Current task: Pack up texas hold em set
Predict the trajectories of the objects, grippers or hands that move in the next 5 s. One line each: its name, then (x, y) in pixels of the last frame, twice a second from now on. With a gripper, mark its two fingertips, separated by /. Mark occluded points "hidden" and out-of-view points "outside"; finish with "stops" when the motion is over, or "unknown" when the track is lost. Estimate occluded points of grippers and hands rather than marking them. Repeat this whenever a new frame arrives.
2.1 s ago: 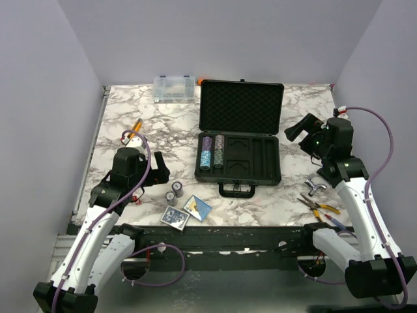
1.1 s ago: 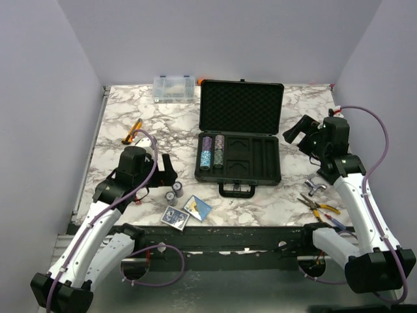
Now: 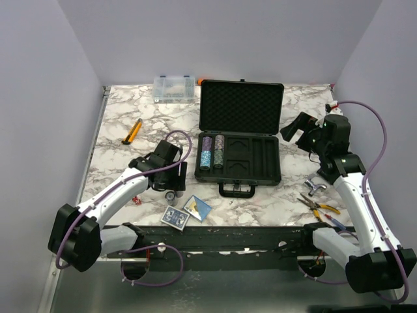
purple poker chip stack: (178, 189) (178, 189) (178, 189) (179, 191) (180, 190) (183, 184) (189, 173) (190, 173) hidden (187, 175) (186, 174)
robot's left gripper: (170, 187)/(185, 188) (174, 189)/(182, 190) (174, 189)/(182, 189) (172, 189)/(185, 191) (174, 190)/(184, 191) (178, 188)/(184, 188) (185, 178)/(185, 178) (175, 178)/(190, 181) (180, 177)/(192, 180) (182, 175)/(191, 177) (183, 171)/(192, 173)
robot's right gripper: (283, 130)/(301, 138) (283, 129)/(302, 138) (282, 133)/(300, 141) (281, 134)/(300, 143) (281, 135)/(300, 144) (281, 135)/(300, 144) (278, 128)/(296, 134) (274, 127)/(292, 131) (274, 127)/(292, 131) (272, 128)/(290, 132) (268, 130)/(286, 133)

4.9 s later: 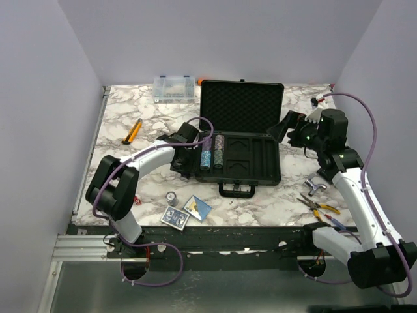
purple poker chip stack: (186, 174) (186, 174) (182, 172) (191, 171) (201, 174) (205, 174) (206, 172) (205, 170) (205, 168) stops
robot's left gripper: (182, 171)/(192, 173) (186, 172)/(190, 173) (181, 170)/(188, 170) (186, 166)/(193, 168) (202, 173)/(206, 176) (207, 173)/(210, 176) (207, 169)/(210, 173) (206, 165)/(209, 168) (207, 164)/(211, 167) stops
robot's right gripper: (269, 130)/(287, 133) (266, 129)/(285, 132) (263, 128)/(281, 130) (254, 125)/(268, 128) (246, 126)/(250, 127) (234, 133)/(235, 134) (215, 145)/(219, 145) (209, 151)/(217, 154) (203, 153)/(211, 156) stops

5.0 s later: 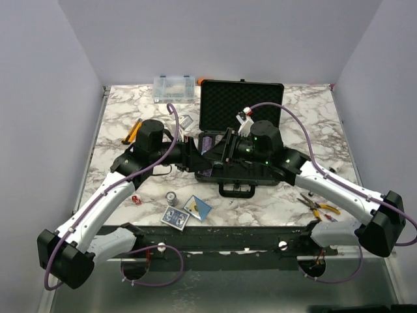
purple poker chip stack: (207, 166) (209, 164) (212, 161) (222, 155) (243, 145) (256, 149) (258, 162) (258, 165) (259, 166) (258, 164) (258, 162)
robot's left gripper: (208, 163)/(212, 164) (204, 160)/(213, 165) (200, 163)/(210, 170) (178, 169)/(194, 179) (159, 172)/(180, 180) (155, 175)/(176, 180) stops
robot's right gripper: (204, 156)/(209, 157) (204, 157)/(210, 158) (208, 158)/(214, 159) (215, 142)/(223, 142) (239, 139)/(248, 139) (253, 140)/(261, 139) (254, 157)/(262, 156) (254, 159)/(262, 159) (254, 160)/(263, 160) (256, 167)/(273, 166) (260, 149)/(262, 149)

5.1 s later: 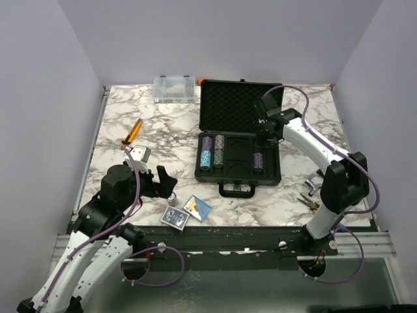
robot's left gripper: (154, 174)/(176, 179) (154, 174)/(176, 179) (154, 174)/(176, 179) (152, 174)/(175, 178) (151, 173)/(174, 177) (149, 178)/(172, 177) (146, 191)/(169, 185) (153, 205)/(174, 200) (156, 204)/(178, 198) (159, 199)/(179, 195) (164, 196)/(178, 193)
robot's right gripper: (259, 149)/(261, 149) (259, 150)/(260, 150) (257, 153)/(258, 153) (258, 158)/(258, 158) (255, 150)/(264, 150) (251, 131)/(271, 132) (246, 133)/(267, 136) (252, 130)/(273, 137) (251, 133)/(272, 138) (252, 139)/(273, 143) (251, 143)/(272, 147)

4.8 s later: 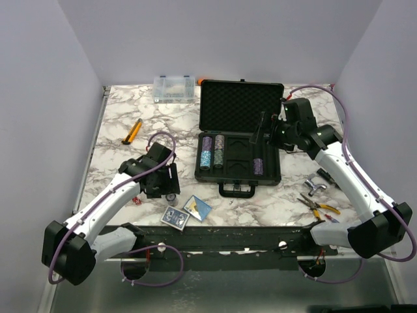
grey-brown poker chip stack: (171, 198) (171, 198) (172, 198) (173, 196) (179, 185) (193, 172) (207, 159) (223, 149) (235, 146) (244, 140) (249, 139)
robot's left gripper: (162, 195)/(179, 192) (166, 198)/(177, 195) (169, 198)/(177, 196) (169, 196)/(177, 194) (173, 188)/(181, 186) (186, 172)/(193, 170) (198, 156)/(204, 155) (217, 148)/(223, 146) (228, 145)/(234, 144) (237, 137)/(244, 136) (242, 137)/(249, 136)
robot's right gripper: (251, 140)/(272, 144) (250, 147)/(271, 152) (251, 147)/(272, 151) (252, 147)/(272, 151) (248, 135)/(265, 143) (251, 123)/(259, 140) (255, 118)/(253, 143) (252, 122)/(250, 147) (250, 122)/(250, 146) (250, 125)/(249, 148) (250, 127)/(249, 146)

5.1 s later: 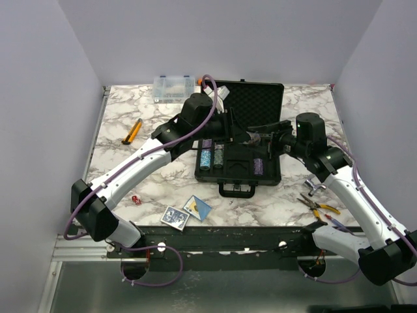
grey-brown poker chip stack: (250, 139) (251, 138) (251, 137) (252, 133) (252, 130) (252, 122) (253, 133) (254, 144) (256, 147) stops
robot's left gripper: (243, 137)/(249, 136) (243, 136)/(250, 135) (243, 137)/(249, 137) (237, 138)/(250, 139) (198, 152)/(218, 156) (162, 172)/(184, 175) (150, 179)/(174, 182) stops
robot's right gripper: (250, 128)/(249, 145) (250, 131)/(250, 142) (250, 131)/(250, 142) (251, 129)/(251, 139) (253, 123)/(255, 131) (249, 118)/(256, 122) (250, 140)/(257, 141) (250, 145)/(257, 145) (254, 144)/(262, 143) (254, 147)/(262, 146) (255, 147)/(263, 146)

